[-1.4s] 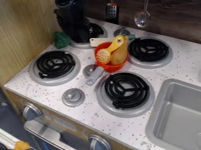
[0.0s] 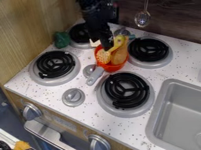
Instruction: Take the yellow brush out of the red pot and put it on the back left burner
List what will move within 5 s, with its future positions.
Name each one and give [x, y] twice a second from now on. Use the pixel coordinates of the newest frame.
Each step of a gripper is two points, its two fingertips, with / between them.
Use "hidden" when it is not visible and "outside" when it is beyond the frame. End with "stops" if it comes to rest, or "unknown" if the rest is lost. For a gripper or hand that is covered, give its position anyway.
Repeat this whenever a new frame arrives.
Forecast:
yellow brush: [110, 50] [110, 50] [110, 50] [110, 50] [110, 50] [110, 50] [109, 49] [109, 48] [108, 48] [107, 47] [105, 41]
black robot gripper: [108, 49]/[94, 41] [111, 52]/[98, 42] [113, 54]/[103, 43] [112, 56]/[103, 45] [111, 58]/[102, 47] [110, 60]/[101, 50] [108, 62]/[101, 51] [107, 63]/[100, 53] [108, 63]/[101, 54] [107, 61]/[102, 54] [106, 54]/[100, 48]

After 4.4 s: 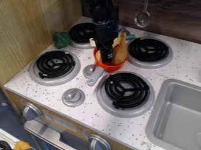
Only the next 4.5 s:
yellow brush: [108, 48] [106, 42] [101, 34] [96, 25] [92, 21] [90, 23] [88, 25] [88, 26] stops
black robot gripper: [107, 62]/[102, 55] [106, 55]/[101, 49] [102, 47]/[97, 41] [98, 38]/[92, 32] [96, 33]/[89, 27] [95, 33]/[87, 27] [94, 33]/[85, 28] [92, 33]/[83, 27] [90, 33]/[79, 27] [89, 31]/[77, 24]

